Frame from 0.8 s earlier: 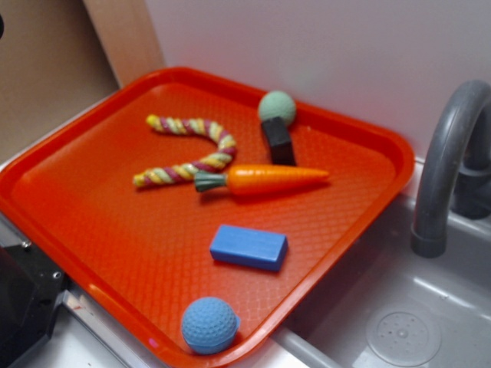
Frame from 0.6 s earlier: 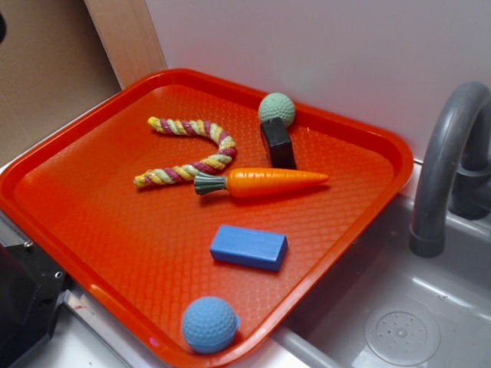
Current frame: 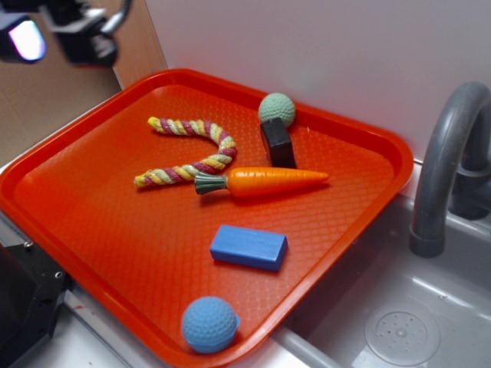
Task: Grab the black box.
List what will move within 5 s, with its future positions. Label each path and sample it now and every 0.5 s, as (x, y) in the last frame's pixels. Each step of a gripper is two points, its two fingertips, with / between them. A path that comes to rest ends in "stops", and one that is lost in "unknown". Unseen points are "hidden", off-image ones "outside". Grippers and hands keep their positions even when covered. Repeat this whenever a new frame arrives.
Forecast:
black box: (278, 143) (278, 143) (278, 143) (281, 143) (285, 141) (275, 137) (272, 136) (272, 136) (271, 138) (260, 136) (249, 132)
green dimpled ball: (277, 110) (277, 110) (277, 110) (277, 110) hidden (261, 106) (264, 107) (265, 107) hidden hidden (265, 107)
black robot gripper: (28, 52)/(83, 57) (148, 69)/(211, 61) (204, 104)/(264, 96) (252, 140)/(307, 134) (271, 143)/(315, 142) (256, 101)/(303, 101) (250, 96)/(298, 99) (239, 119)/(284, 129) (244, 139)/(280, 149) (236, 140)/(269, 150) (224, 135)/(256, 146)

